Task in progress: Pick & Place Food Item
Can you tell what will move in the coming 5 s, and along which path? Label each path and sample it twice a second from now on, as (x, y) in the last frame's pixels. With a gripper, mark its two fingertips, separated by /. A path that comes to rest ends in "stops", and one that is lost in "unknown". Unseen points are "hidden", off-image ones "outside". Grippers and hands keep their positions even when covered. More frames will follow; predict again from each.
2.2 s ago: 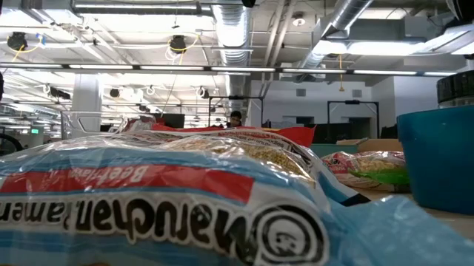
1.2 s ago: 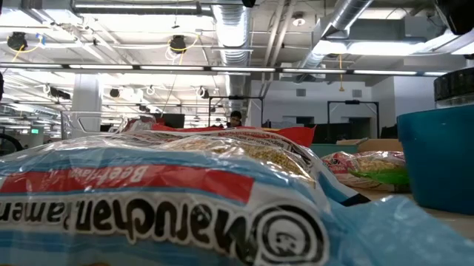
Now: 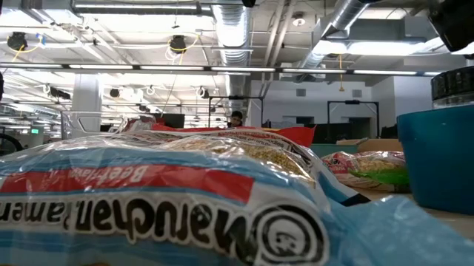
robot's left gripper: outside outside outside outside outside (281, 3)/outside (236, 53)/(226, 26) (208, 93)/(208, 87) (188, 132)/(188, 137) (185, 138)/(180, 131) (181, 140)/(180, 129)
robot's right gripper: outside outside outside outside outside outside outside (421, 37)/(423, 54) (399, 35)/(403, 50) (395, 39)/(398, 54) (393, 36)/(396, 51)

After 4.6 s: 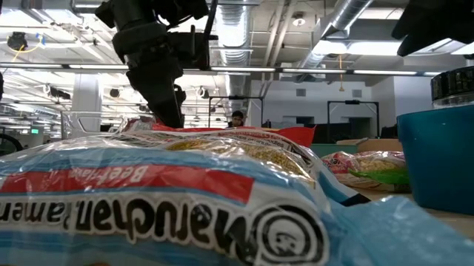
robot's left gripper: (183, 139)/(179, 130) (181, 143)/(181, 132) (176, 162)/(175, 148) (179, 162)/(176, 145) (180, 178)/(176, 164) (181, 176)/(167, 166) (188, 173)/(168, 172) (181, 178)/(158, 183) (184, 175)/(166, 179) (180, 176)/(171, 178) (177, 176)/(176, 177)

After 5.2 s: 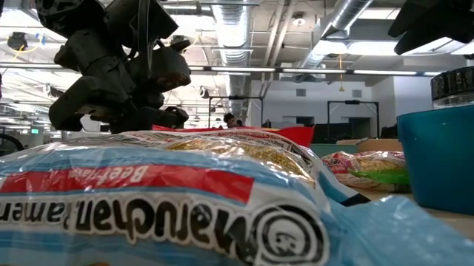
red and yellow ramen packet: (231, 149) (234, 150) hidden (206, 97) (193, 66) (175, 49) (161, 71) (147, 93) (140, 111) (141, 122) (141, 125)
robot's left gripper: (178, 176)/(177, 176) (188, 169)/(188, 169) (205, 107)/(205, 107) (204, 51)/(204, 51) (189, 23)/(189, 23) (172, 15)/(172, 15) (157, 41)/(157, 41) (144, 64)/(144, 64) (137, 86)/(137, 86) (138, 96)/(138, 96) (136, 100)/(136, 100)
robot's right gripper: (392, 36)/(396, 51) (390, 36)/(394, 51) (382, 34)/(385, 47) (381, 33)/(385, 47) (369, 41)/(374, 52) stops

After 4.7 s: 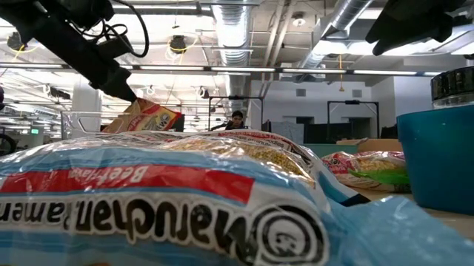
red and yellow ramen packet: (142, 125) (141, 125) (140, 127) (140, 129) (141, 129) (140, 129) (138, 137) stops
robot's left gripper: (138, 100)/(138, 100) (136, 100)/(136, 100) (133, 103)/(133, 103) (129, 106)/(130, 108) (127, 105)/(130, 109) (124, 103)/(128, 108) (122, 102)/(129, 108) (128, 97)/(135, 101) (163, 72)/(167, 68) (172, 28)/(169, 15) (173, 35)/(166, 21)

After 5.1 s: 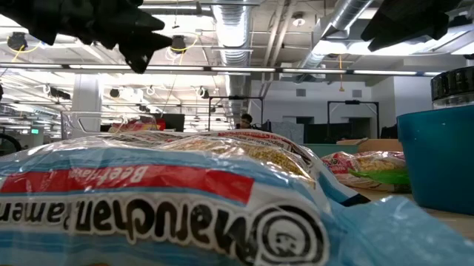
robot's left gripper: (173, 41)/(165, 27) (157, 59)/(143, 43) (150, 51)/(132, 30) (173, 72)/(160, 51) (166, 93)/(156, 69) (155, 92)/(146, 66) (160, 129)/(155, 104) (160, 154)/(155, 129) (131, 173)/(120, 152) (137, 192)/(127, 173) (134, 193)/(126, 178)
robot's right gripper: (364, 39)/(369, 49) (362, 39)/(366, 48) (362, 39)/(365, 47) (360, 38)/(364, 46) (349, 43)/(354, 48) (320, 45)/(326, 47) (316, 59)/(323, 59) (314, 62)/(322, 62) stops

